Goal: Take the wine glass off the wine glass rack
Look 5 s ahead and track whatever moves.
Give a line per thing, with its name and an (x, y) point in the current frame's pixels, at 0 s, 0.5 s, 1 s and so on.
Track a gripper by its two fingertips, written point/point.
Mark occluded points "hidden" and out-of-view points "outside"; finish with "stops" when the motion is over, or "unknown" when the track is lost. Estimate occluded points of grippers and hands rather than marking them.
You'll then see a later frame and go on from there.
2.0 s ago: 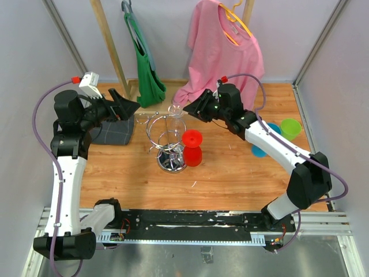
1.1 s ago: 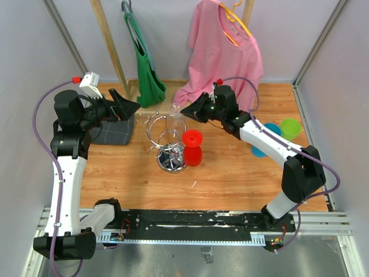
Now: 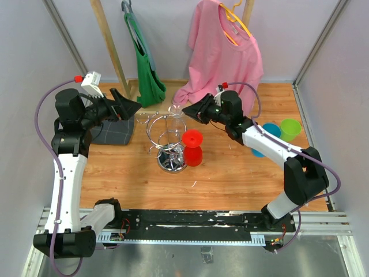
clear wine glass: (178, 122) (178, 121) (179, 121) (177, 120) (176, 119) (176, 115) (184, 108) (193, 99) (200, 88) (205, 87) (208, 89)
robot's left gripper: (126, 104)/(140, 104) (126, 104)/(141, 104) (126, 104)/(141, 104) (127, 104)/(141, 104) (127, 104)/(141, 104) (127, 105)/(141, 104) (128, 104)/(142, 103) (131, 102)/(144, 100) (135, 95)/(145, 94) (148, 93)/(156, 93) (159, 93)/(164, 94)
robot's right gripper: (183, 110)/(185, 112) (184, 111)/(184, 111) (185, 109)/(185, 110) (185, 108)/(185, 108) (185, 107)/(185, 108) (186, 103)/(186, 103) (191, 96)/(191, 97) (203, 87)/(203, 88) (211, 77)/(211, 77) (218, 78)/(218, 78) (224, 82)/(224, 82)

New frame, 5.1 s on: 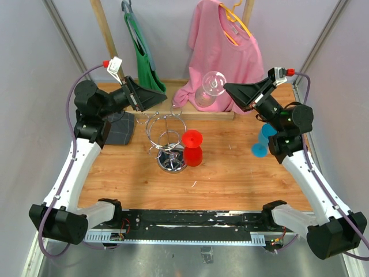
clear wine glass: (209, 90) (210, 91) (210, 93) (210, 94) (211, 94) (212, 95) (213, 96) (215, 97) (216, 98) stops
robot's left gripper: (161, 94)/(166, 95) (176, 94)/(184, 108) (184, 98)/(194, 123) (194, 95)/(205, 120) (195, 93)/(207, 117) (199, 95)/(210, 119) (202, 89)/(215, 112) (206, 89)/(219, 113) (211, 89)/(223, 113) (213, 92)/(222, 111) (213, 93)/(222, 113)
robot's right gripper: (225, 84)/(225, 84) (226, 88)/(226, 88) (226, 88)/(226, 88) (226, 88)/(226, 89) (227, 89)/(227, 89) (229, 90)/(228, 90) (230, 91)/(230, 91) (232, 92)/(232, 92) (234, 94)/(234, 94) (233, 95)/(233, 95) (238, 96)/(233, 98)

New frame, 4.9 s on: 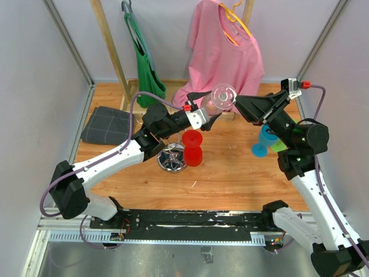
clear wine glass: (217, 100) (220, 92) (206, 103) (210, 120) (219, 140) (226, 140) (230, 136) (231, 138) stops
robot's left gripper: (213, 93)/(222, 112) (213, 85)/(222, 105) (194, 83)/(200, 103) (200, 102)/(197, 118) (221, 123)/(214, 133) (230, 121)/(222, 129) (237, 119)/(229, 126) (237, 123)/(229, 128) stops
robot's right gripper: (237, 96)/(233, 97) (242, 105)/(236, 107) (242, 112)/(241, 116) (254, 118)/(261, 124) (244, 128)/(256, 134) (234, 146)/(245, 149) (231, 152)/(240, 154) (230, 155)/(238, 156) (232, 160)/(238, 160) (231, 160)/(237, 160) (230, 157)/(234, 157)

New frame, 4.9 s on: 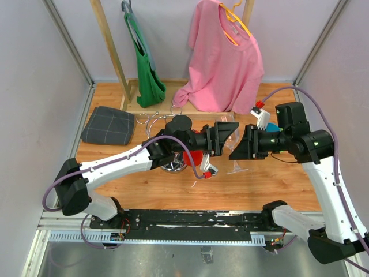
clear wine glass: (231, 140) (234, 139) (238, 134) (244, 128) (266, 129) (269, 117) (250, 97) (240, 105) (235, 118) (232, 125) (229, 127)
robot's left gripper: (238, 125)/(230, 129) (240, 123)/(231, 128) (244, 102)/(237, 110) (237, 92)/(232, 102) (225, 80)/(223, 94) (209, 72)/(211, 88) (205, 75)/(207, 92) (192, 64)/(203, 86) (191, 77)/(201, 100) (192, 84)/(201, 107) (191, 86)/(200, 108)
robot's right gripper: (230, 157)/(234, 157) (231, 156)/(231, 156) (234, 152)/(235, 152) (241, 147)/(241, 147) (259, 145)/(260, 145) (263, 130)/(264, 130) (249, 110)/(250, 110) (240, 121)/(241, 120) (236, 130)/(237, 130) (231, 136)/(232, 137) (228, 136)/(229, 137)

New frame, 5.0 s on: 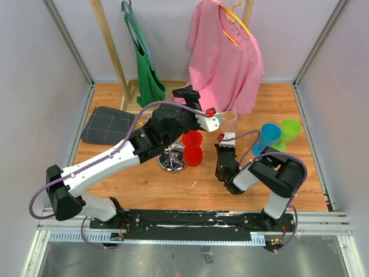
clear wine glass: (229, 127) (227, 131) (230, 134) (231, 139) stops
robot's left gripper: (191, 86)/(199, 108) (191, 90)/(199, 112) (190, 93)/(198, 114) (188, 93)/(196, 115) (187, 93)/(195, 115) (187, 93)/(195, 115) (185, 87)/(196, 109) (179, 71)/(194, 93) (107, 42)/(136, 56) (92, 46)/(123, 57) (98, 79)/(122, 81)
robot's right gripper: (228, 136)/(229, 136) (227, 141)/(227, 141) (226, 142)/(230, 142) (221, 144)/(232, 146) (219, 148)/(233, 150) (213, 158)/(229, 160) (201, 164)/(225, 162) (218, 140)/(246, 139) (243, 89)/(276, 91) (195, 64)/(223, 62) (198, 121)/(218, 122)

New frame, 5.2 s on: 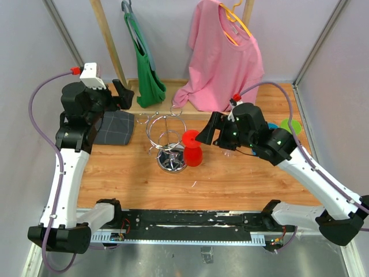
red wine glass: (193, 148) (193, 148) (195, 147) (199, 144) (205, 141) (216, 132) (206, 105) (187, 85) (184, 78) (181, 76) (180, 74)
robot's left gripper: (111, 92)/(133, 91) (118, 99)/(137, 96) (120, 105)/(139, 102) (121, 106)/(139, 103) (122, 103)/(140, 101) (130, 91)/(145, 91) (144, 85)/(151, 86) (150, 89)/(151, 90) (153, 84)/(152, 88) (160, 78)/(157, 85) (160, 75)/(157, 84)
robot's right gripper: (197, 138)/(213, 142) (194, 141)/(202, 145) (198, 140)/(199, 141) (201, 138)/(202, 138) (209, 134)/(209, 134) (230, 131)/(230, 131) (215, 102)/(215, 102) (206, 82)/(206, 82) (209, 80)/(209, 80) stops

